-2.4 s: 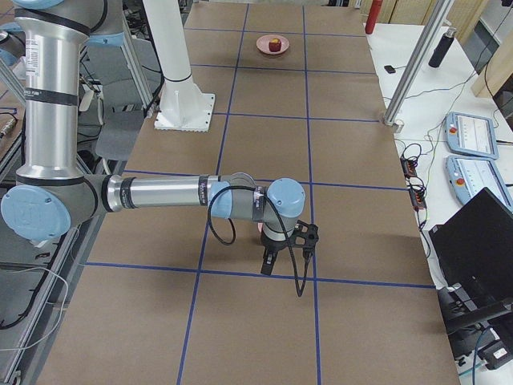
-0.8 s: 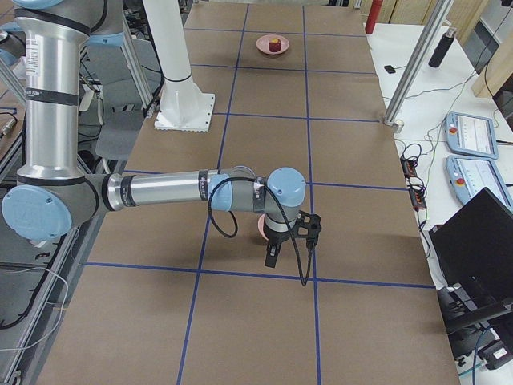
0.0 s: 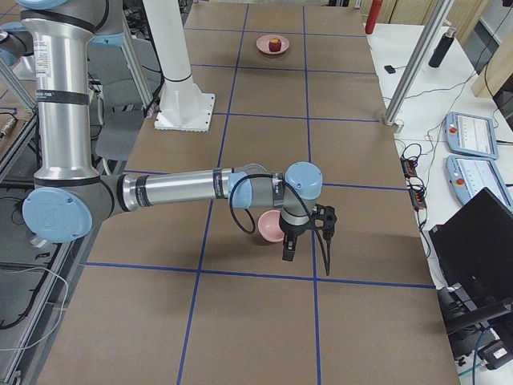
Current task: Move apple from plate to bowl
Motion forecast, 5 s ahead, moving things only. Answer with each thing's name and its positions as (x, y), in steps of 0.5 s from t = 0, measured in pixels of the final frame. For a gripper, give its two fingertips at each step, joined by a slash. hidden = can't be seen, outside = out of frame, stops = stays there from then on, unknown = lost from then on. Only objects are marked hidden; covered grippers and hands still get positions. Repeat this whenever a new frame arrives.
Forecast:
pink bowl: (273, 226) (273, 226) (273, 226) (274, 222) (278, 212) (281, 203) hidden hidden (321, 124) (318, 120) (313, 115)
robot's left gripper: outside outside outside outside outside outside (288, 1)/(287, 7) (283, 16)/(283, 22) (279, 25)/(280, 32) (276, 33)/(276, 41) (274, 37)/(273, 45)
robot's right gripper: (289, 229)/(287, 255) (283, 212)/(284, 237) (276, 225)/(278, 249) (272, 231)/(275, 254) (271, 232)/(274, 249) (276, 228)/(276, 229) (297, 195)/(297, 196) (311, 165)/(311, 166) (315, 140)/(315, 141) (311, 127)/(311, 127) (306, 120)/(306, 120)

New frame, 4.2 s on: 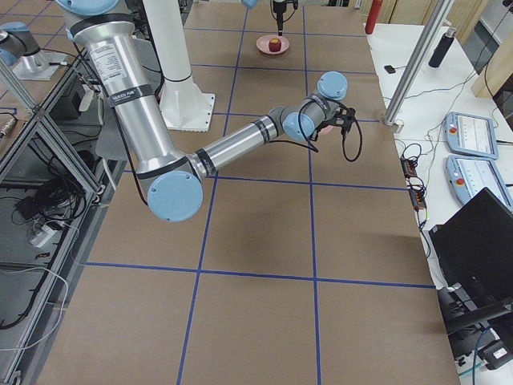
red apple: (275, 45) (275, 45) (275, 45) (275, 45) (272, 43) (268, 40) (268, 36) (270, 33) (272, 32) (274, 31) (277, 45)
pink bowl: (321, 124) (316, 118) (311, 113) (307, 107) (305, 107) (303, 107) (301, 108) (298, 110) (299, 111) stops
robot's left gripper: (278, 29)/(278, 36) (275, 35)/(275, 43) (274, 38)/(273, 46) (275, 40)/(275, 48) (276, 43)/(276, 51) (271, 40)/(271, 46) (270, 34)/(270, 40) (272, 31)/(273, 38) (273, 31)/(273, 38) (276, 30)/(277, 37) (279, 37)/(282, 44)
robot's right gripper: (314, 133)/(314, 134) (309, 123)/(308, 124) (304, 118)/(303, 119) (299, 115)/(299, 116) (298, 115)/(297, 115) (297, 115)/(297, 116) (291, 116)/(291, 117) (293, 118)/(293, 118) (295, 118)/(295, 119) (295, 119)/(294, 120) (298, 108)/(295, 120)

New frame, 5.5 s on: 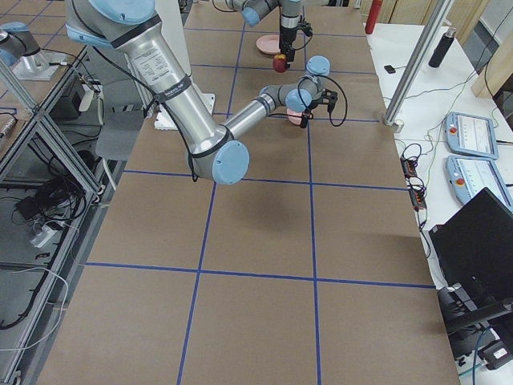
red apple: (280, 63) (293, 83) (296, 93) (296, 101) (297, 107) (299, 110) stops
robot's left gripper: (282, 62)/(287, 69) (295, 81)/(300, 89) (299, 94)/(305, 102) (298, 101)/(303, 109) (299, 105)/(304, 113) (300, 107)/(305, 115) (301, 103)/(308, 113) (306, 72)/(308, 82) (313, 31)/(310, 41) (304, 3)/(302, 12) outside
robot's right gripper: (307, 112)/(303, 128) (314, 141)/(313, 158) (313, 154)/(314, 172) (313, 156)/(314, 174) (314, 155)/(314, 173) (314, 154)/(315, 173) (314, 159)/(315, 177) (315, 174)/(317, 192) (314, 202)/(318, 223) (307, 225)/(306, 251) (294, 238)/(292, 265)

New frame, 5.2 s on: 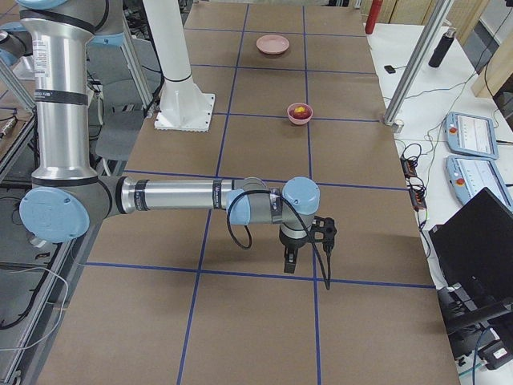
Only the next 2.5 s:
robot's right gripper: (291, 240)/(289, 267) (287, 244)/(283, 271) (287, 247)/(282, 275) (287, 243)/(281, 271) stops

